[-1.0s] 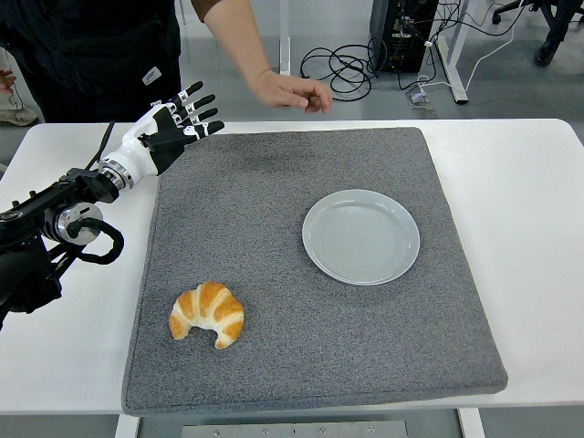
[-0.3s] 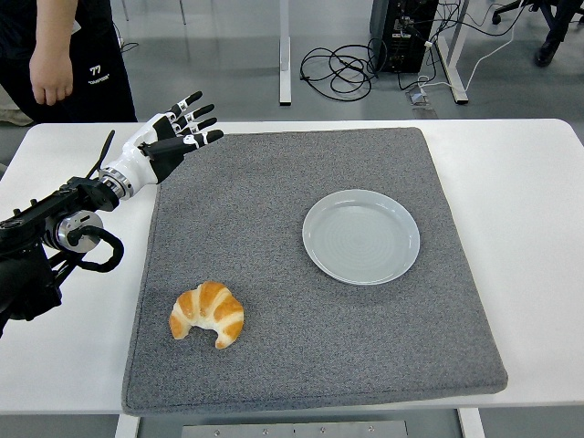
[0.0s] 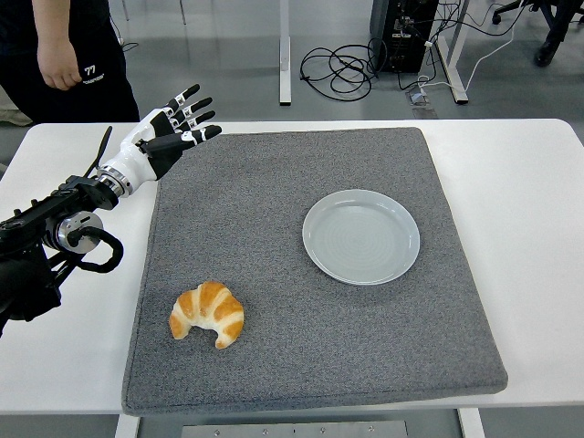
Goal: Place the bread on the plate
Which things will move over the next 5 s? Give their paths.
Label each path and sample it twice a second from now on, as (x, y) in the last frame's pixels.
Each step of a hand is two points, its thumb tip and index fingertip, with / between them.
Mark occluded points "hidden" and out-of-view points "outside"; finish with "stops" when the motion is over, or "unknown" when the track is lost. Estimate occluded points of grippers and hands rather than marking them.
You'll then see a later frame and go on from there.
white and black robot hand: (221, 129)/(199, 86) (220, 129)/(198, 87) (224, 127)/(202, 85) (229, 134)/(213, 83) (261, 157)/(269, 75) (237, 213)/(273, 124) (211, 266)/(262, 183) (189, 315)/(248, 238) (192, 337)/(251, 262) (194, 341)/(250, 269) (204, 336)/(252, 284)
human hand on the right: (80, 80)/(73, 87) (58, 82)/(50, 90) (35, 81)/(27, 89) (55, 80)/(47, 89) (56, 79)/(47, 88) (57, 78)/(48, 87) (60, 79)/(51, 88) stops

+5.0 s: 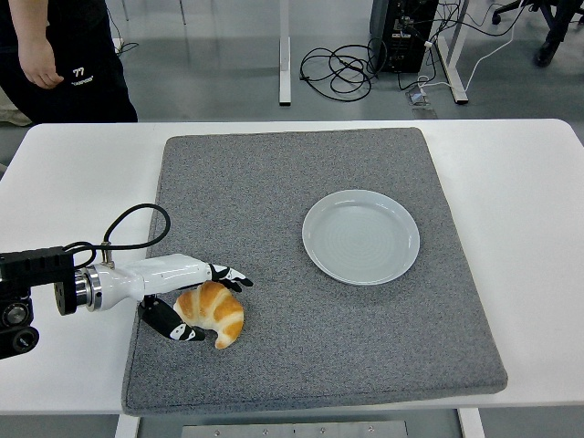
croissant: (208, 313) (205, 309) (203, 250) (181, 176) (270, 155) (334, 181) (354, 218) (336, 224) (338, 223) (336, 227) (336, 227)
white and black robot hand: (204, 336)/(252, 284) (204, 325)/(238, 297) (203, 265)/(235, 238) (184, 191)/(209, 162) (271, 169)/(295, 142) (333, 195)/(360, 171) (353, 232)/(381, 210) (337, 235)/(367, 206) (334, 238)/(370, 194) (332, 214)/(357, 156) (324, 152)/(325, 82)
human hand on the right: (63, 78)/(54, 87) (64, 78)/(55, 87) (64, 78)/(55, 87) (64, 77)/(56, 84) (72, 76)/(64, 84) (76, 76)/(68, 84) (76, 76)/(68, 84) (80, 76)/(72, 83) (79, 76)/(71, 83) (100, 72)/(92, 80) (147, 63)/(141, 72)

